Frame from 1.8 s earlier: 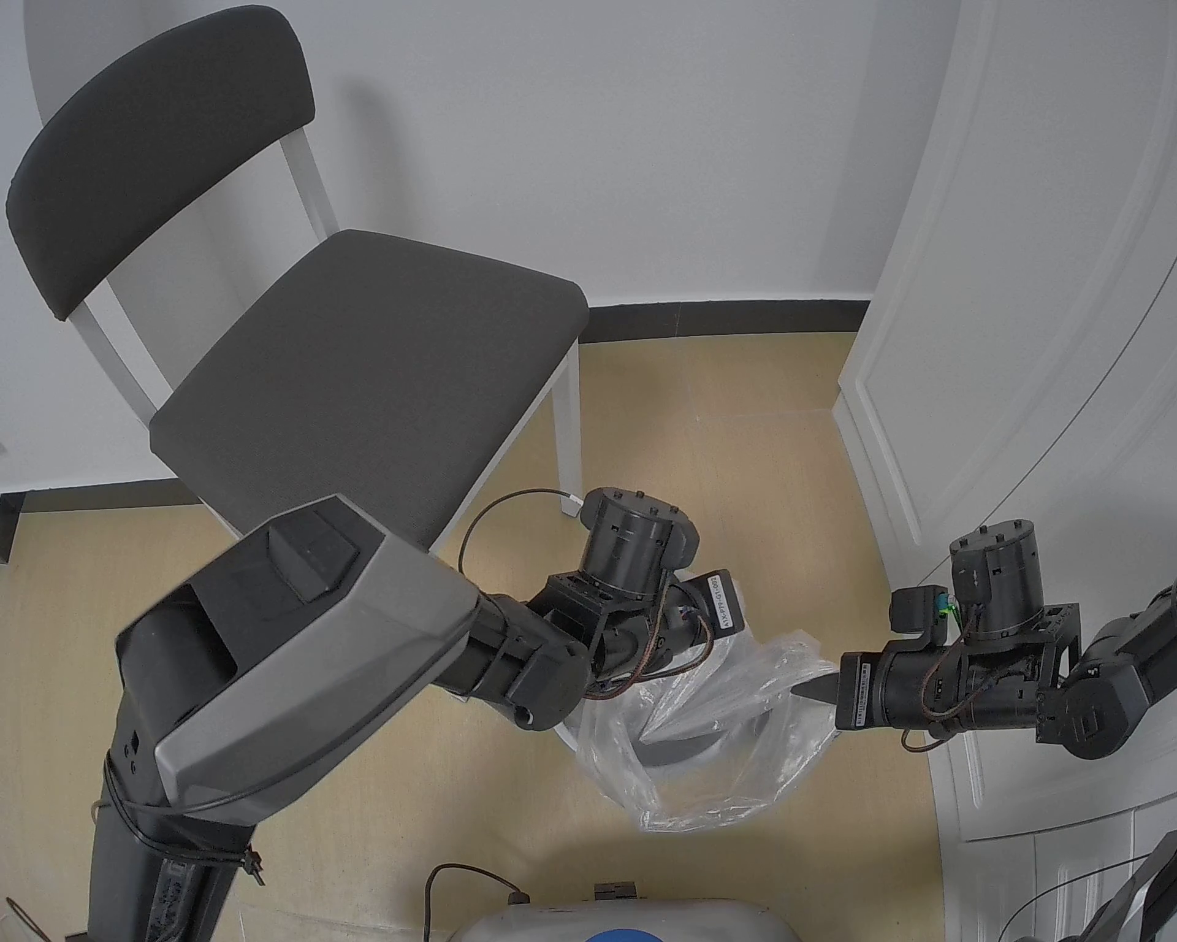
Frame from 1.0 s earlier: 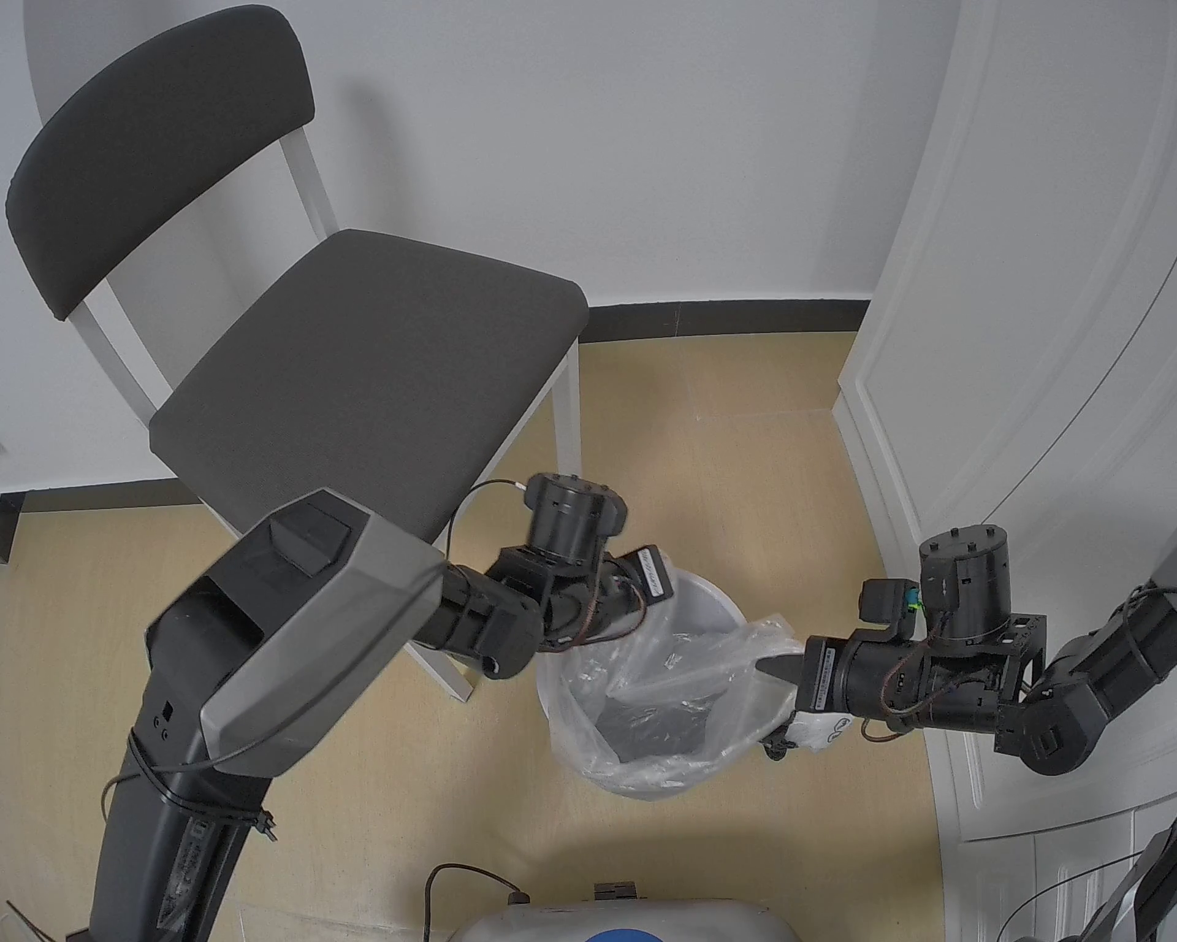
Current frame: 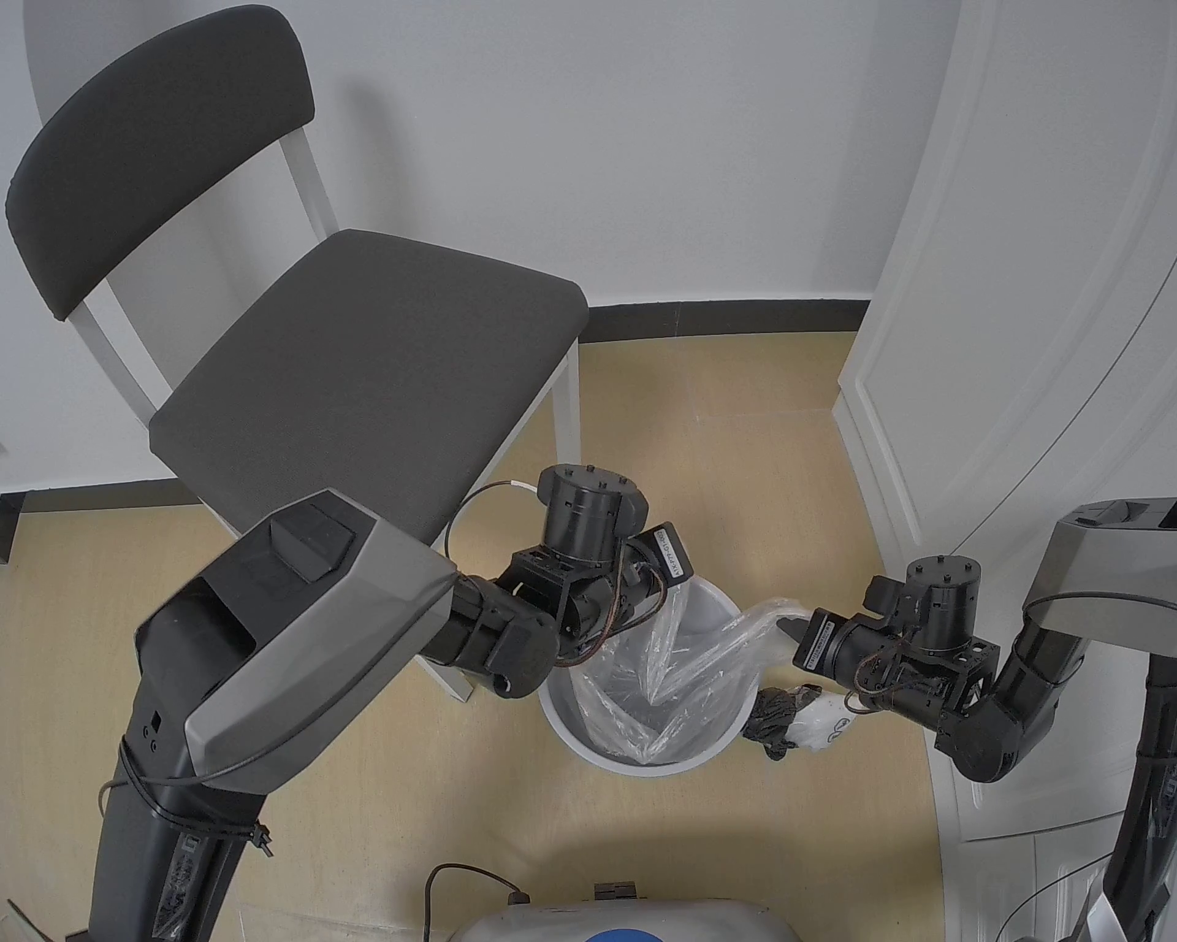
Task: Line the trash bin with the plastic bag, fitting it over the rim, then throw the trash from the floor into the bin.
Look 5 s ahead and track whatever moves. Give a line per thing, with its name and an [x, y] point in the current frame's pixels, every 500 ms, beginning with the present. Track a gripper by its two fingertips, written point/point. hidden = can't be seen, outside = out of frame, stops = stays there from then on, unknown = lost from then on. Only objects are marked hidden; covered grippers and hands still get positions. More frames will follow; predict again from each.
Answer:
clear plastic bag: [669, 675] [665, 691] [660, 706] [663, 711] [662, 723] [657, 719] [651, 692] [657, 695] [662, 721] stops
robot's left gripper: [659, 552]/[663, 550] [631, 586]/[635, 584] [550, 628]/[555, 628] [517, 615]/[522, 614] [508, 642]/[513, 642] [537, 665]/[542, 665] [544, 587]/[549, 586] [517, 600]/[522, 599] [501, 651]/[507, 651] [519, 698]/[524, 698] [535, 666]/[540, 666]
robot's right gripper: [781, 622]/[785, 623] [773, 644]/[776, 645] [812, 685]/[815, 684] [843, 694]/[847, 693] [853, 704]/[857, 703] [819, 705]/[822, 704] [803, 662]/[807, 662] [828, 673]/[832, 672] [841, 700]/[845, 699] [837, 724]/[840, 723] [823, 688]/[827, 687]

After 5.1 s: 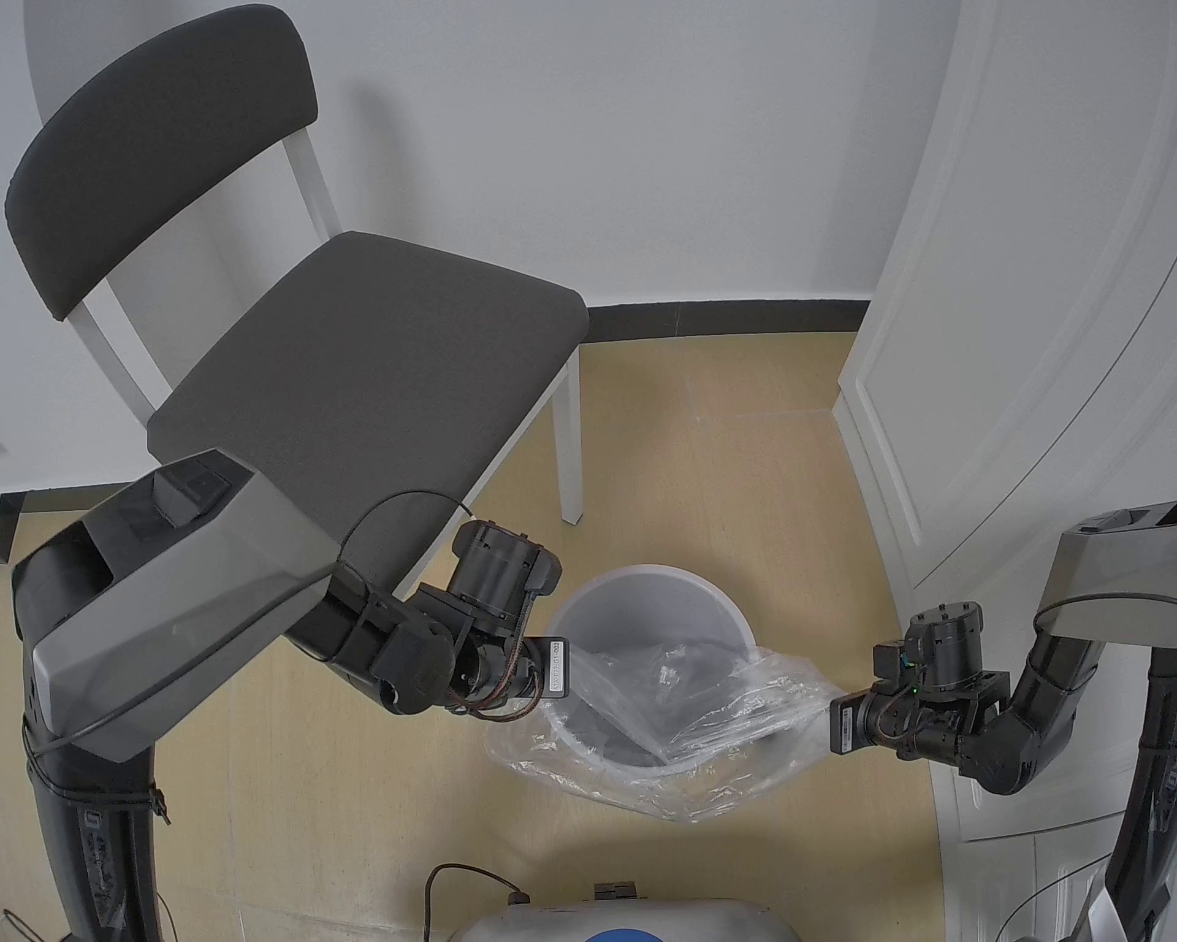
robot's left gripper: [531, 669]/[536, 669] [498, 672]/[504, 673] [473, 674]/[478, 675] [490, 660]/[495, 660] [501, 653]/[506, 654] [484, 670]/[489, 671] [469, 678]/[474, 679] [482, 652]/[496, 656] [467, 660]/[556, 686] [432, 661]/[520, 689] [439, 638]/[529, 664]
robot's right gripper: [830, 702]/[834, 700] [844, 745]/[847, 743] [847, 763]/[850, 761] [817, 768]/[873, 730] [804, 801]/[858, 744] [843, 806]/[865, 757] [867, 798]/[885, 753] [859, 754]/[890, 713] [808, 733]/[861, 691] [760, 741]/[827, 687] [702, 744]/[773, 663]

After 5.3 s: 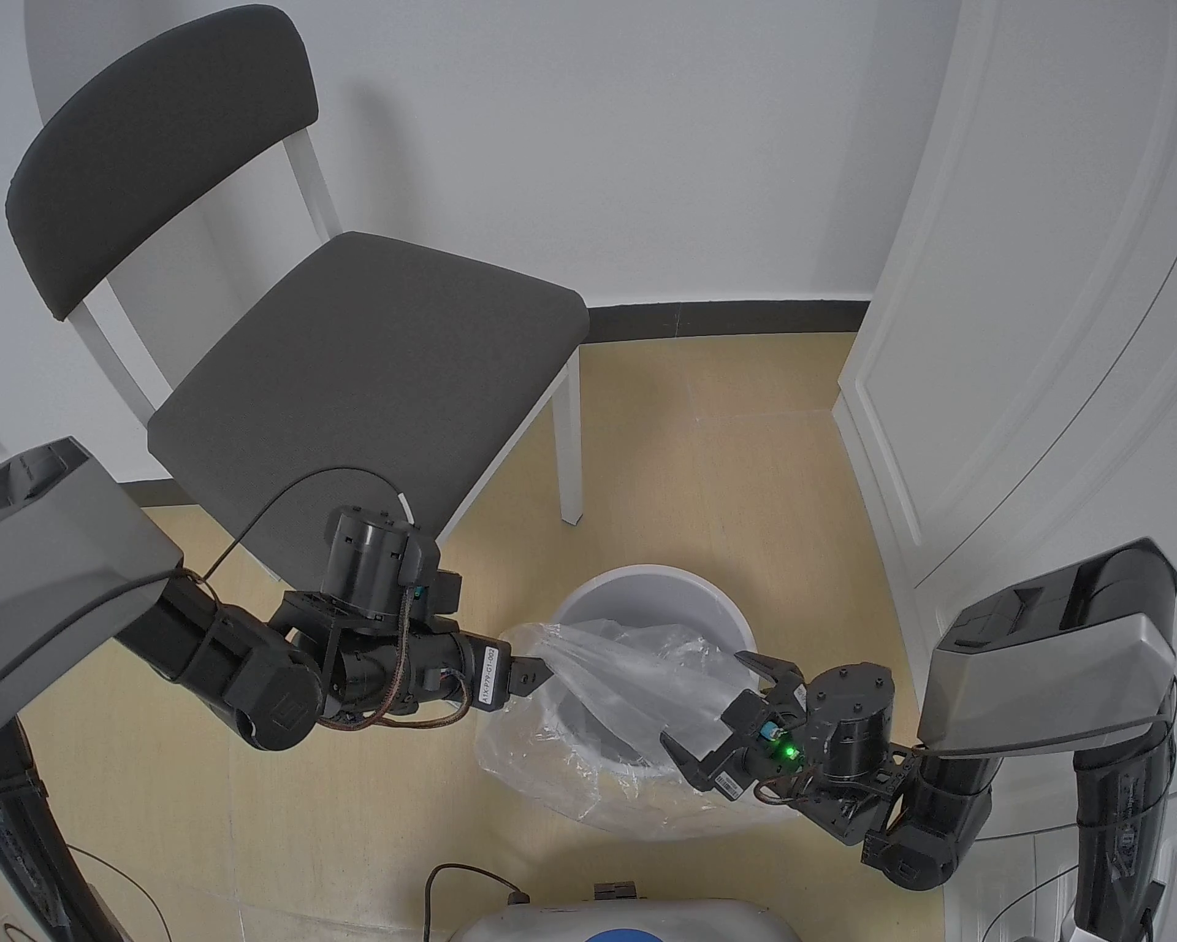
clear plastic bag: [644, 729] [644, 730] [645, 702] [647, 662] [646, 653] [649, 646] stops
robot's left gripper: [457, 641]/[549, 666] [449, 640]/[541, 664] [430, 664]/[520, 693] [410, 680]/[483, 740] [380, 669]/[455, 740] [377, 673]/[453, 743] [386, 671]/[464, 742] [428, 639]/[528, 700] [517, 599]/[620, 640] [502, 580]/[592, 615] [485, 545]/[574, 570]
robot's right gripper: [670, 737]/[740, 661] [701, 686]/[705, 682] [688, 592]/[693, 589] [680, 535]/[684, 533] [657, 511]/[661, 509] [648, 495]/[652, 493] [612, 536]/[689, 495] [688, 534]/[780, 520] [749, 574]/[832, 575] [761, 585]/[832, 591] [759, 587]/[827, 597]

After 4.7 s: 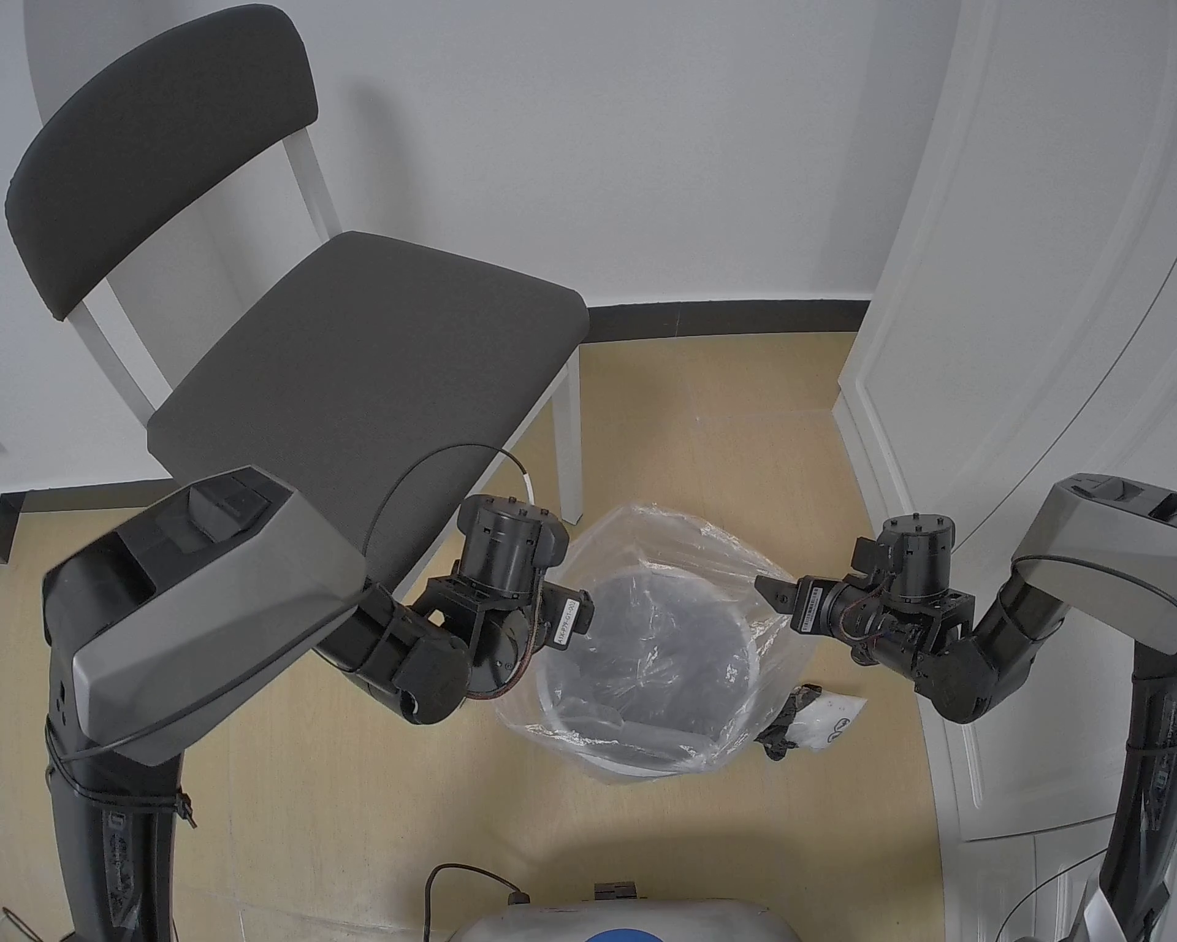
clear plastic bag: [657, 644] [655, 648] [655, 652] [653, 667] [657, 688] [673, 700] [679, 700] stops
round white trash bin: [649, 670] [649, 670] [649, 670] [649, 671] [658, 684] [674, 697] stops
robot's left gripper: [490, 567]/[579, 597] [482, 544]/[570, 567] [481, 530]/[565, 550] [480, 545]/[561, 567] [475, 569]/[555, 593] [492, 593]/[575, 615] [484, 567]/[572, 589] [481, 580]/[574, 604] [480, 654]/[574, 685] [453, 679]/[545, 709] [443, 698]/[529, 726]
robot's right gripper: [762, 582]/[832, 589] [761, 591]/[828, 601] [763, 589]/[828, 600] [760, 608]/[824, 619] [765, 627]/[828, 637] [788, 625]/[848, 638] [824, 599]/[884, 610] [817, 615]/[877, 620] [792, 713]/[855, 690] [803, 750]/[864, 720] [803, 752]/[864, 725]

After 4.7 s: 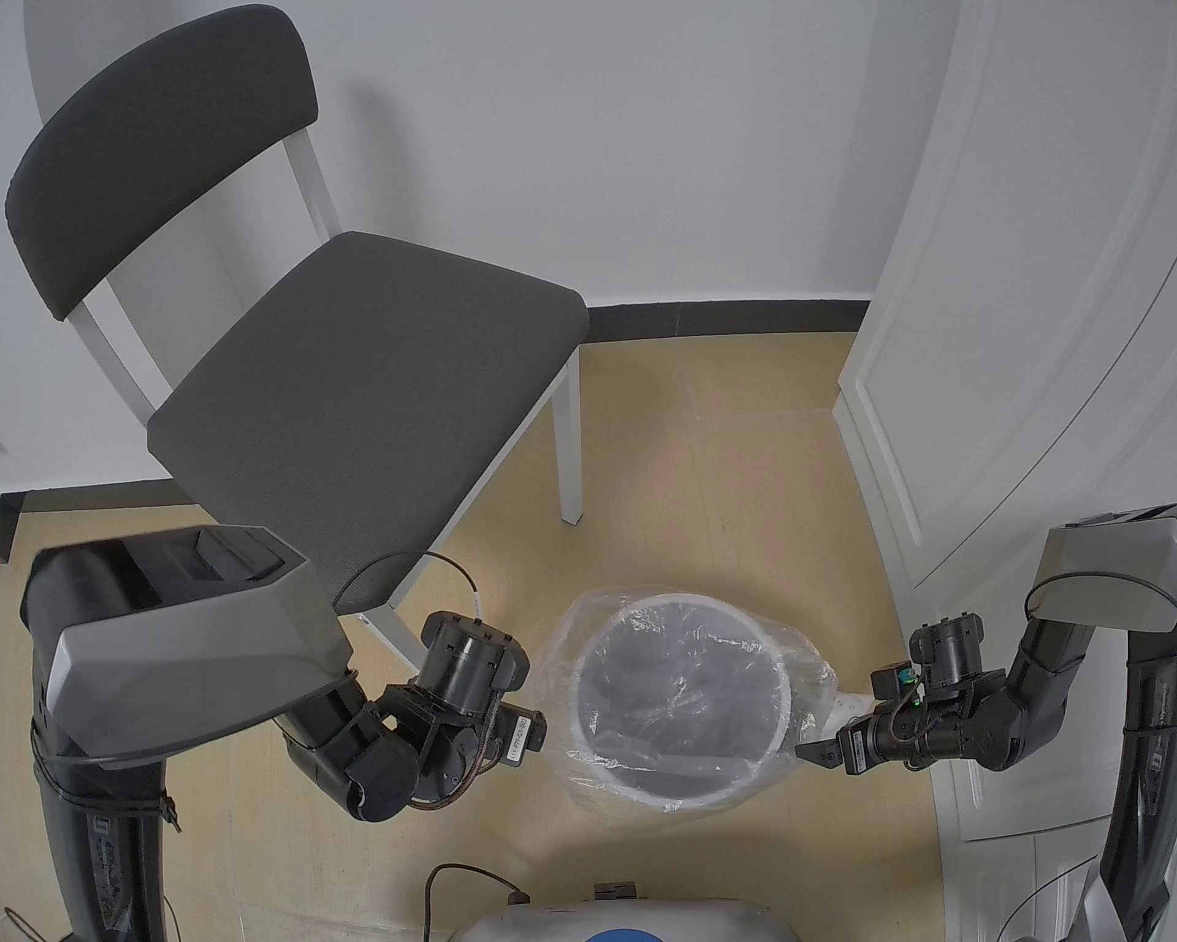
robot's left gripper: [445, 688]/[534, 717] [452, 691]/[536, 718] [467, 661]/[547, 687] [472, 623]/[553, 643] [448, 682]/[530, 710] [430, 697]/[517, 732] [444, 651]/[535, 682] [473, 652]/[558, 679] [477, 668]/[557, 694] [438, 678]/[527, 701] [402, 684]/[496, 704]
robot's right gripper: [802, 751]/[863, 723] [802, 749]/[863, 722] [786, 712]/[848, 688] [768, 662]/[832, 651] [802, 695]/[864, 668] [838, 644]/[897, 623] [781, 655]/[845, 647] [782, 669]/[846, 654] [813, 618]/[879, 585] [690, 699]/[748, 635] [683, 771]/[717, 696]

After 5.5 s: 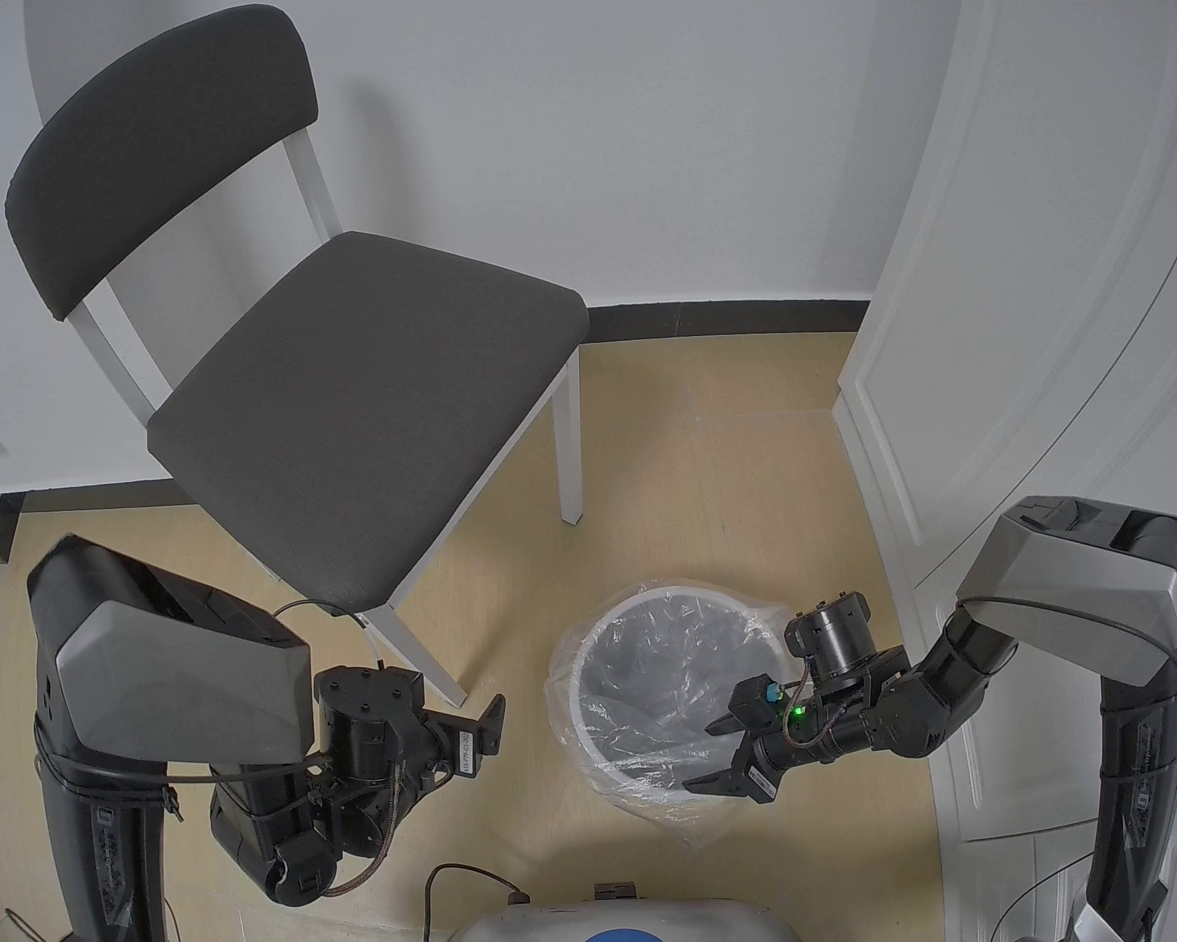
clear plastic bag: [675, 699] [671, 708] [672, 705] [666, 659] [662, 634] stops
round white trash bin: [682, 692] [682, 694] [681, 690] [672, 649] [666, 624] stops
robot's left gripper: [402, 682]/[497, 702] [400, 681]/[496, 702] [397, 683]/[493, 703] [397, 682]/[492, 701] [394, 679]/[490, 697] [391, 678]/[487, 696] [387, 673]/[484, 689] [378, 670]/[474, 685] stops
robot's right gripper: [689, 786]/[711, 733] [694, 789]/[696, 785] [692, 819]/[693, 815] [686, 770]/[687, 766] [680, 754]/[682, 751] [671, 773]/[694, 741] [661, 803]/[707, 734] [674, 788]/[724, 705] [771, 706]/[816, 627] [774, 681]/[823, 623] [746, 665]/[803, 625]

